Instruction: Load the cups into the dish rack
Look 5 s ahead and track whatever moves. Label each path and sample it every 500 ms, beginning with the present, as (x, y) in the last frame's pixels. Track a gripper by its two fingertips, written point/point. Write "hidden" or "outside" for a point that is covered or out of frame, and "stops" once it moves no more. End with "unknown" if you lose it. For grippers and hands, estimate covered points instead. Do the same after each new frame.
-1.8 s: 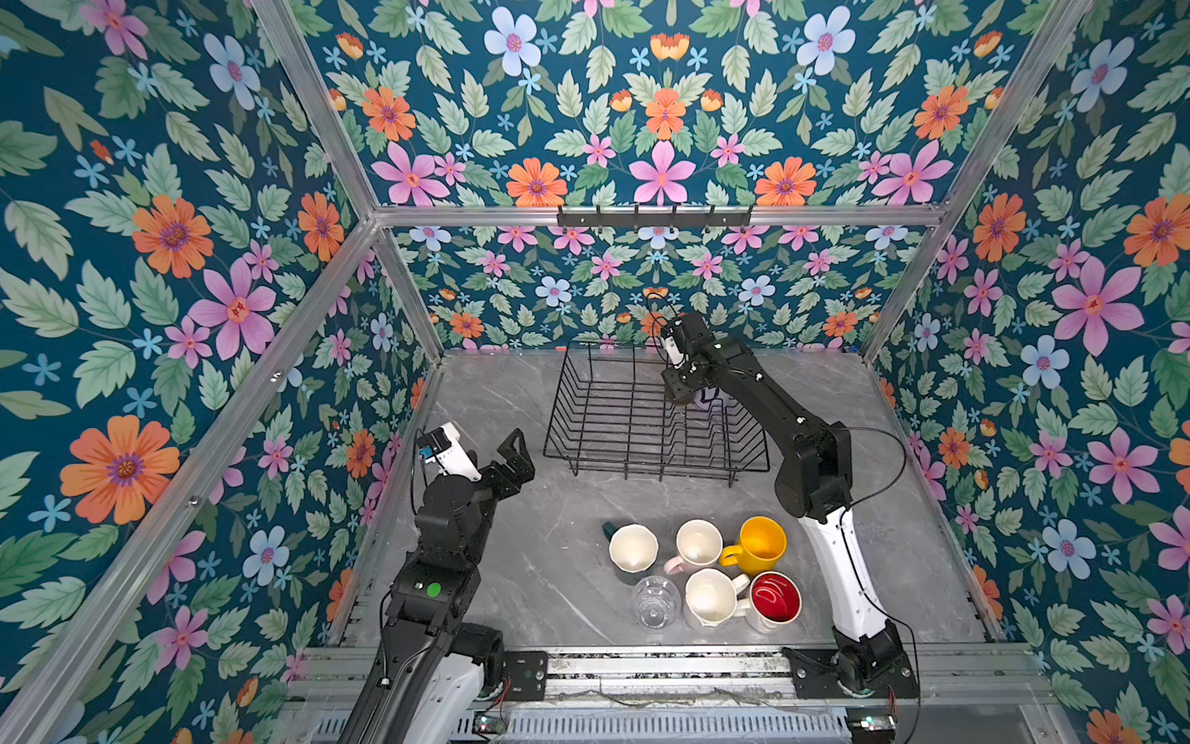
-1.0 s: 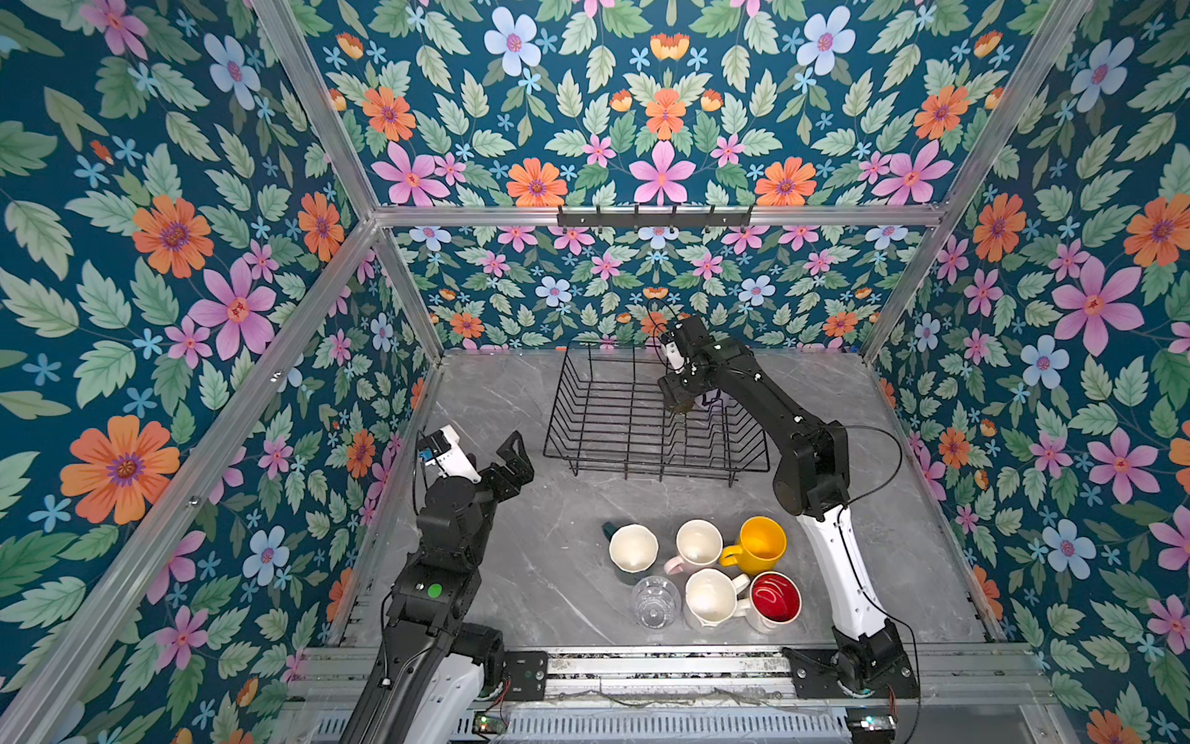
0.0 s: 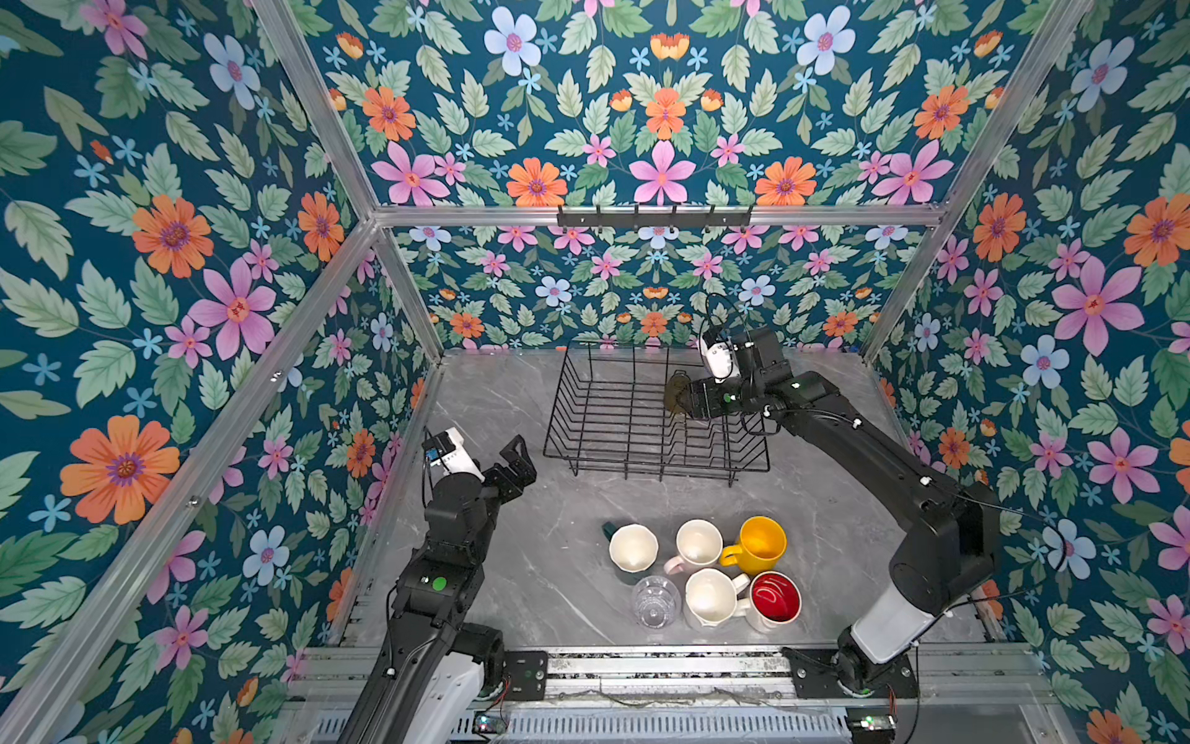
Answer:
dark teal mug with white interior: (630, 551) (630, 551) (630, 551) (630, 551) (632, 551) (632, 551) (632, 551) (631, 549) (631, 547) (614, 531) (571, 470)
robot's left gripper: (478, 461)/(521, 439) (504, 469)/(542, 453) (534, 499)/(562, 488) (575, 527)/(602, 523) (600, 548)/(628, 547) (606, 543)/(628, 543) (606, 550)/(624, 550) (605, 544)/(617, 544) (608, 541)/(614, 541) (593, 530)/(596, 530) (549, 471)/(551, 471)
robot's right gripper: (677, 399)/(709, 391) (678, 400)/(710, 394) (675, 401)/(706, 395) (675, 401)/(706, 396) (679, 408)/(711, 403) (685, 417)/(717, 411) (690, 423)/(724, 417) (691, 422)/(724, 416) (690, 422)/(724, 416) (690, 420)/(723, 414) (685, 411)/(714, 407)

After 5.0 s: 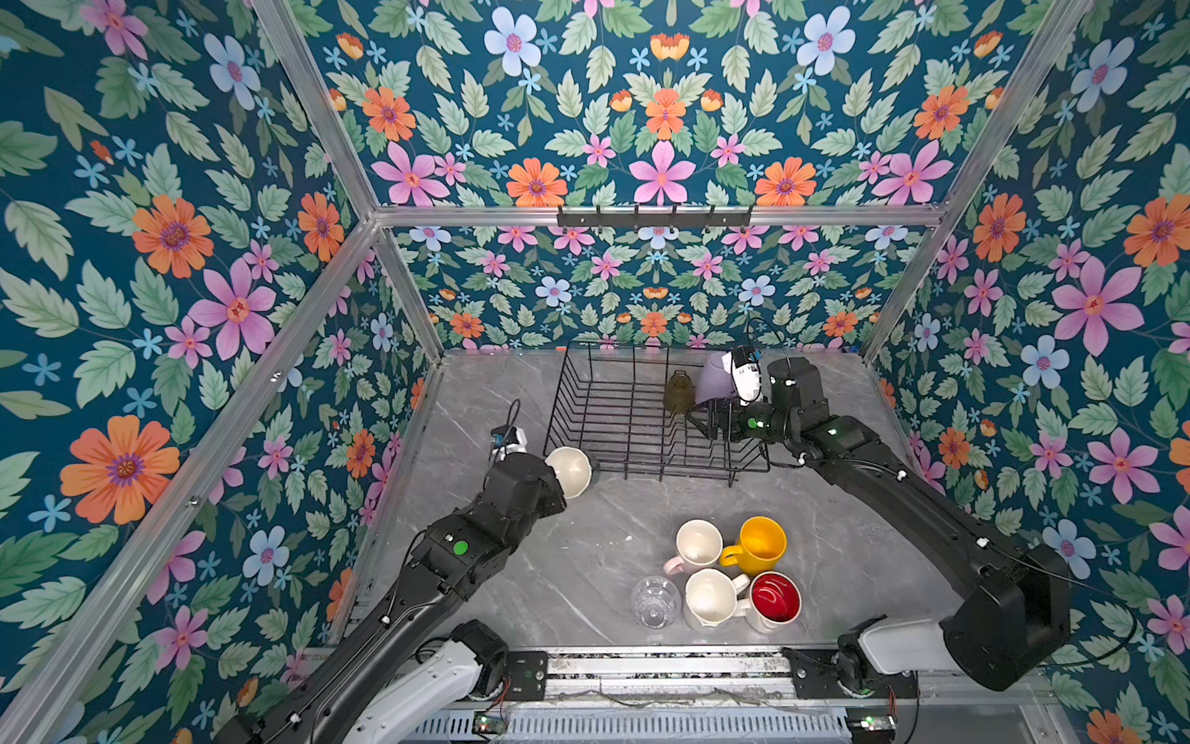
dark teal mug with white interior: (569, 472) (601, 437) (629, 434) (639, 435) stops
robot's left gripper: (551, 476)/(553, 475) (576, 433)/(578, 433) (600, 424)/(601, 425) (607, 423)/(608, 424) (610, 420)/(611, 421) stops
robot's right gripper: (686, 412)/(715, 408) (685, 406)/(703, 405) (680, 418)/(687, 417) (680, 421)/(679, 420) (663, 431)/(660, 432) (655, 431)/(649, 433) stops

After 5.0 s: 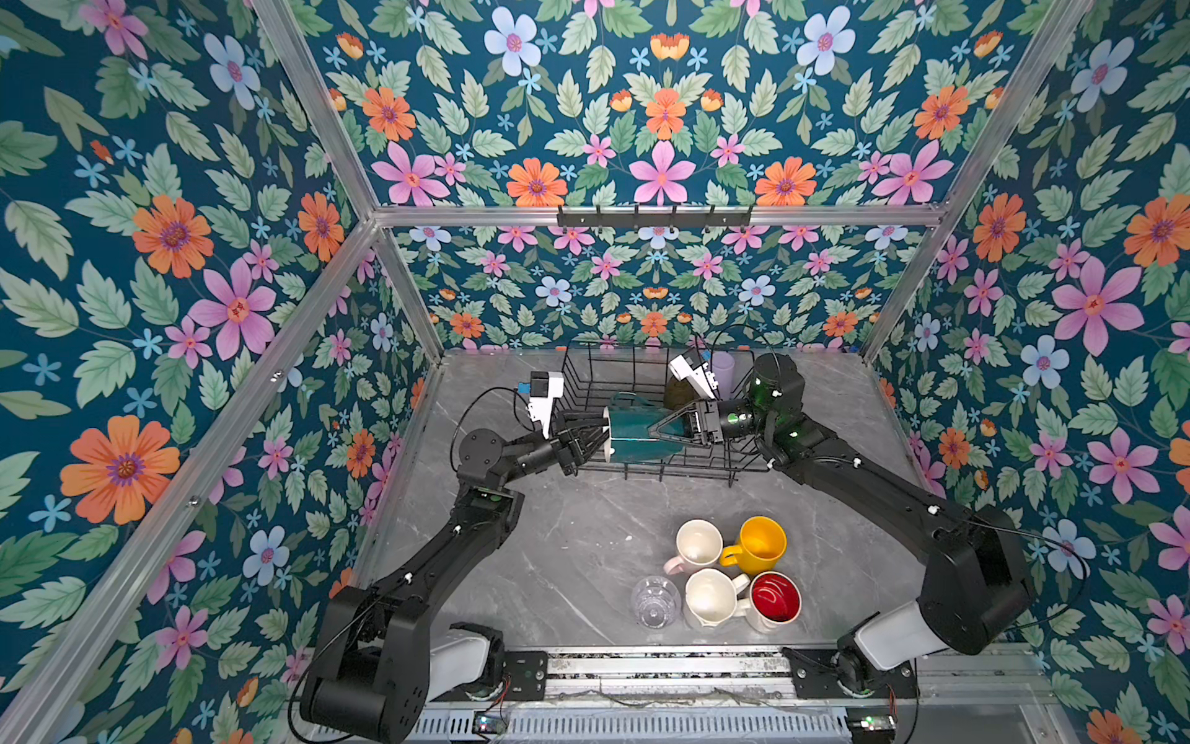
dark teal mug with white interior: (643, 432) (643, 432) (643, 435) (643, 436) (643, 437) (643, 437) (645, 437) (645, 437) (647, 435) (654, 435) (684, 428)
robot's left gripper: (614, 414)/(617, 421) (613, 411)/(619, 423) (614, 414)/(616, 418) (616, 418)/(617, 421) (616, 418)/(617, 420) (617, 419)/(617, 421) (618, 420)/(619, 422) (619, 421)/(620, 423) (619, 414)/(621, 419) (613, 402)/(621, 428) (594, 397)/(615, 423)
robot's right gripper: (650, 430)/(645, 431) (649, 428)/(646, 430) (650, 431)/(647, 431) (652, 431)/(648, 432) (649, 433)/(644, 434) (647, 435)/(643, 436) (642, 438)/(639, 440) (642, 437)/(639, 438) (644, 433)/(644, 433) (649, 432)/(654, 433) (674, 423)/(687, 423)

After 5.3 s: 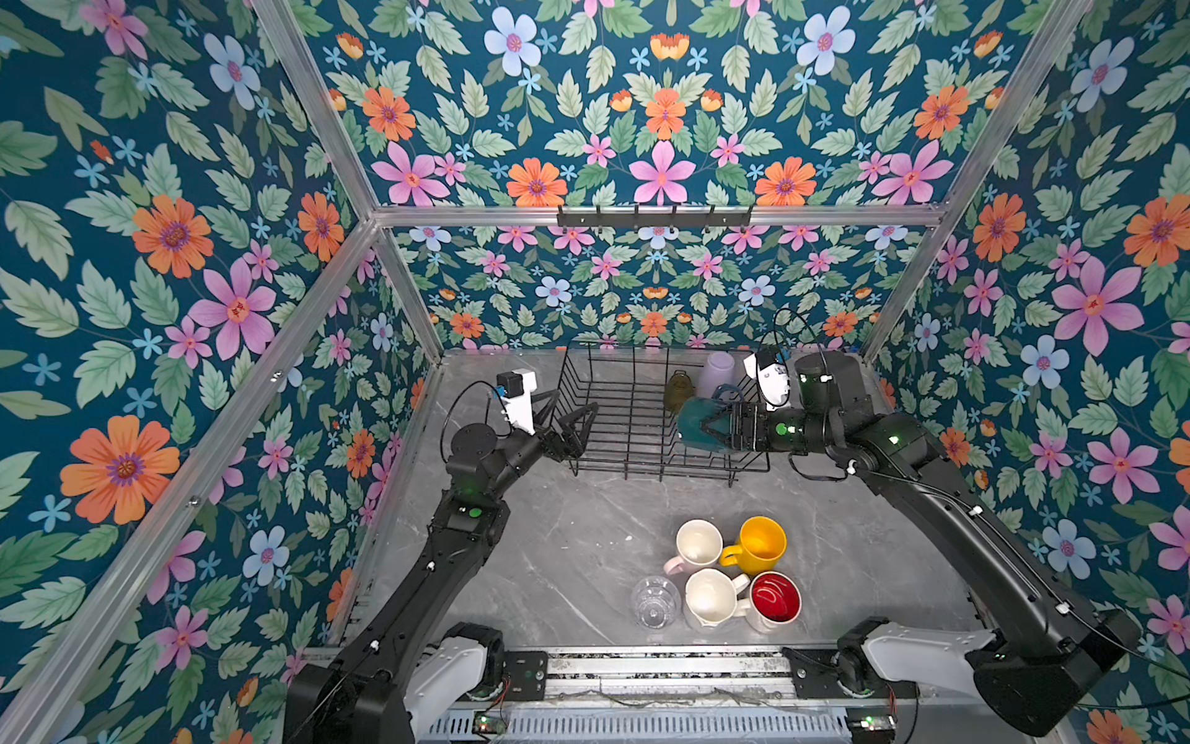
dark teal mug with white interior: (705, 422) (725, 416) (731, 411) (729, 411) (725, 415) stops
robot's left gripper: (557, 391)/(594, 404) (529, 397)/(574, 406) (519, 402)/(566, 409) stops
robot's right gripper: (702, 423)/(730, 426) (720, 418)/(757, 416) (726, 408)/(761, 400) (717, 413)/(749, 401) (717, 423)/(743, 403) stops

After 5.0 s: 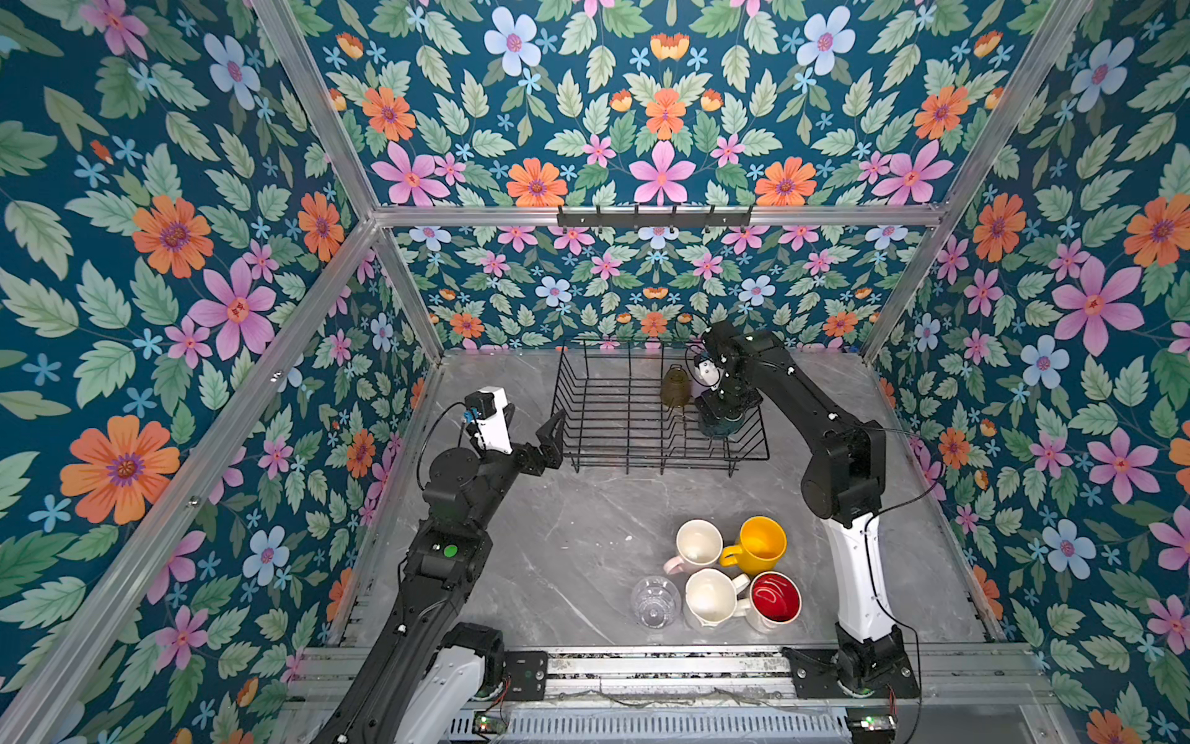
robot's left gripper: (514, 405)/(562, 412) (513, 406)/(562, 412) (513, 406)/(561, 412) (512, 406)/(561, 412) (511, 405)/(560, 412) (511, 406)/(559, 413) (511, 406)/(560, 413) (508, 411)/(556, 413) (516, 433)/(560, 433) (542, 478)/(576, 476) (587, 517)/(618, 524)
robot's right gripper: (707, 425)/(737, 411) (705, 424)/(739, 409) (708, 424)/(739, 410) (711, 413)/(741, 402) (712, 416)/(743, 407) (708, 419)/(740, 412) (704, 420)/(740, 411) (712, 401)/(751, 394) (710, 406)/(753, 405) stops

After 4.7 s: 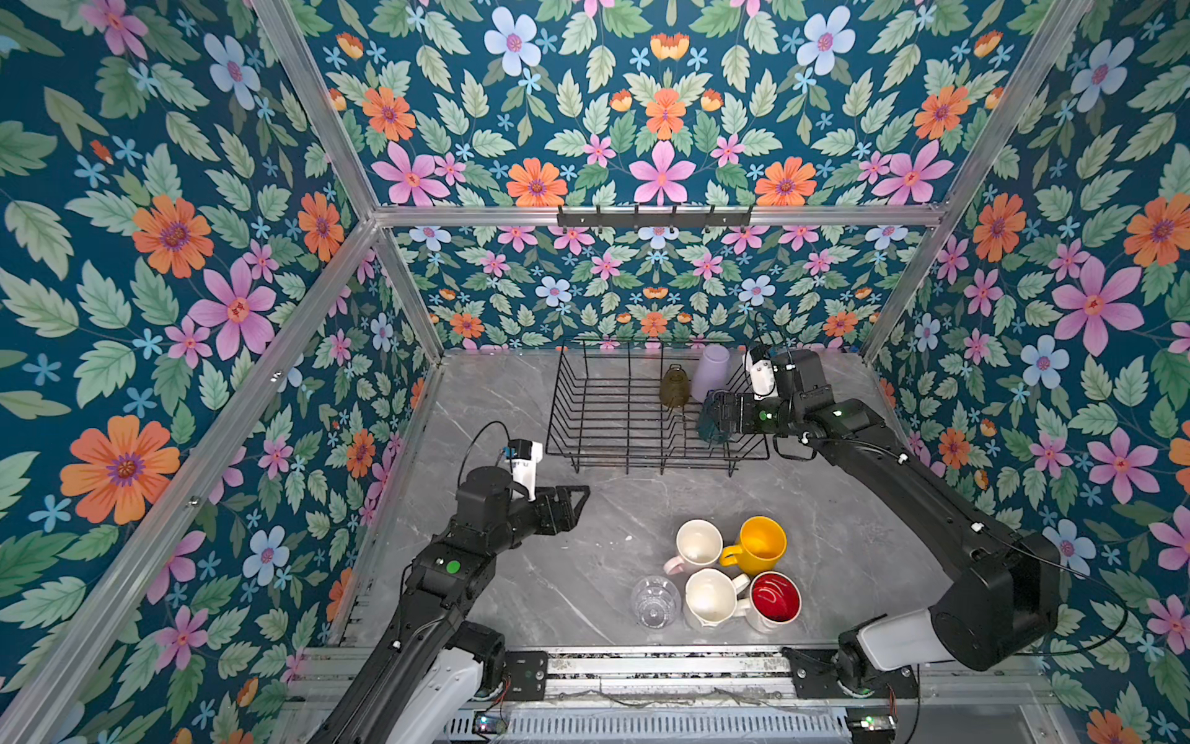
clear glass cup: (654, 601) (654, 601) (654, 601) (654, 601) (652, 603) (640, 606) (625, 575) (605, 491) (602, 445) (614, 437) (626, 437)
robot's left gripper: (558, 491)/(590, 491) (599, 534)/(630, 544) (619, 571)/(652, 589) (617, 584)/(645, 599) (619, 590)/(640, 602) (624, 589)/(629, 592) (606, 560)/(608, 561) (568, 476)/(570, 476) (570, 438)/(572, 438) (599, 426)/(600, 427) (607, 425)/(607, 425)
robot's right gripper: (707, 411)/(748, 411) (706, 414)/(746, 416) (711, 424)/(752, 424) (713, 429)/(754, 429) (711, 431)/(752, 431) (711, 432)/(752, 432) (708, 430)/(748, 430) (704, 424)/(740, 422) (691, 428)/(716, 422) (683, 426)/(692, 415) (664, 441)/(664, 424)

